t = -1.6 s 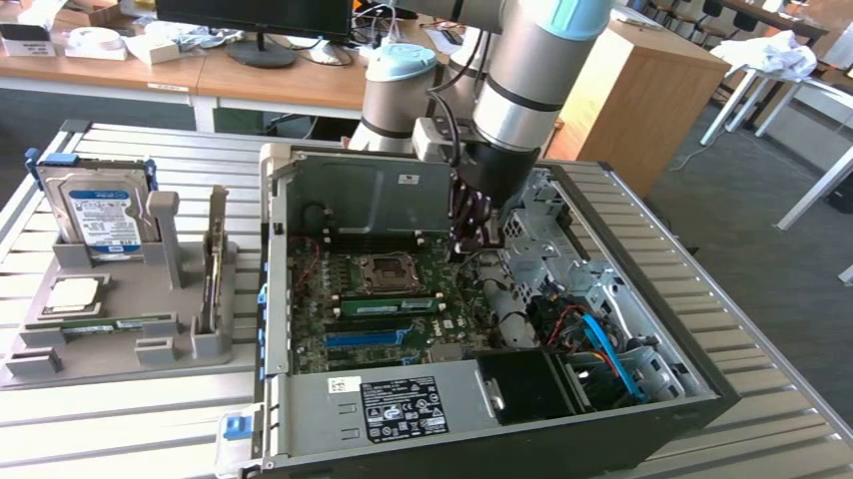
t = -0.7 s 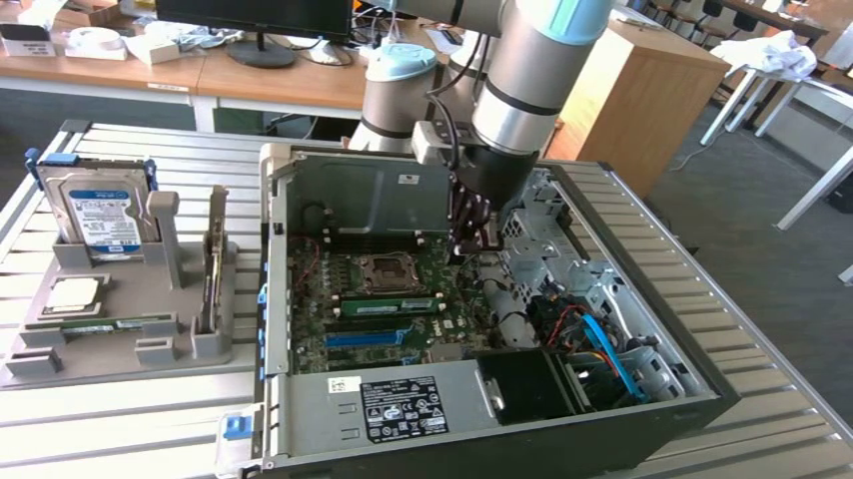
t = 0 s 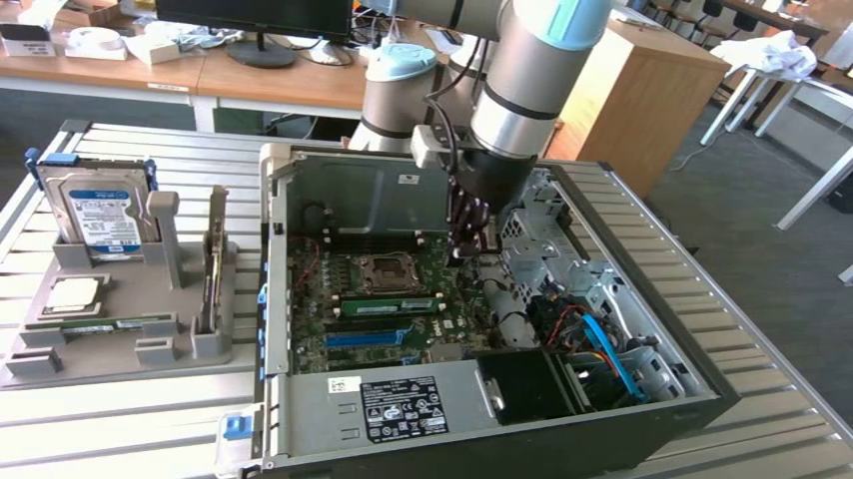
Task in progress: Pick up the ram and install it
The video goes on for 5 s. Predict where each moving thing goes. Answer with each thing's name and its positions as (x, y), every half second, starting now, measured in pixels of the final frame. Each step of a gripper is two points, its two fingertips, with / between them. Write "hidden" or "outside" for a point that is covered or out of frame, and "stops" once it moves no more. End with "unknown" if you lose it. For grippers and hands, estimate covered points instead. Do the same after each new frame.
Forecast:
gripper: (452, 266)/(452, 266) (451, 269)/(451, 269) (450, 272)/(450, 272) (449, 274)/(449, 274) (448, 276)/(448, 276) (447, 278)/(448, 278) (447, 279)/(447, 279) stops

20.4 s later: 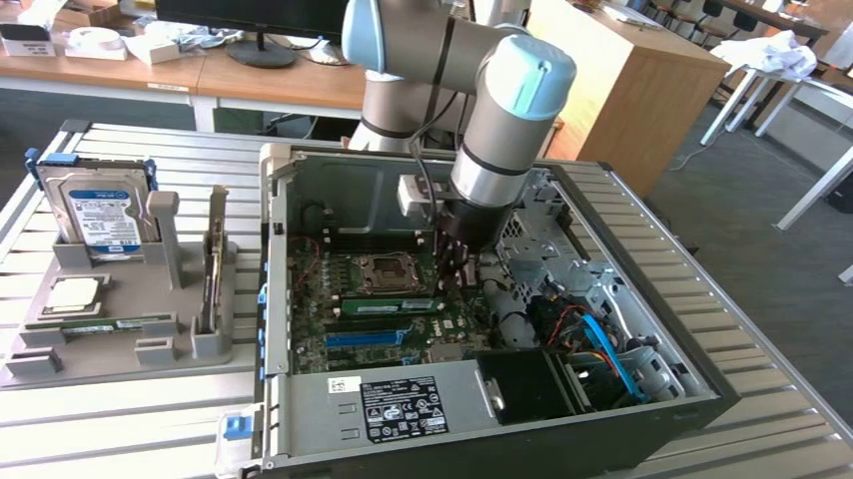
gripper: (438, 296)/(438, 296) (440, 290)/(440, 290) (441, 287)/(441, 288) (440, 287)/(440, 288) (430, 288)/(430, 288) (419, 288)/(419, 288) (407, 288)/(407, 289) (394, 289)/(394, 289) (384, 289)/(384, 289) (378, 289)/(378, 290) (374, 290)/(374, 290)

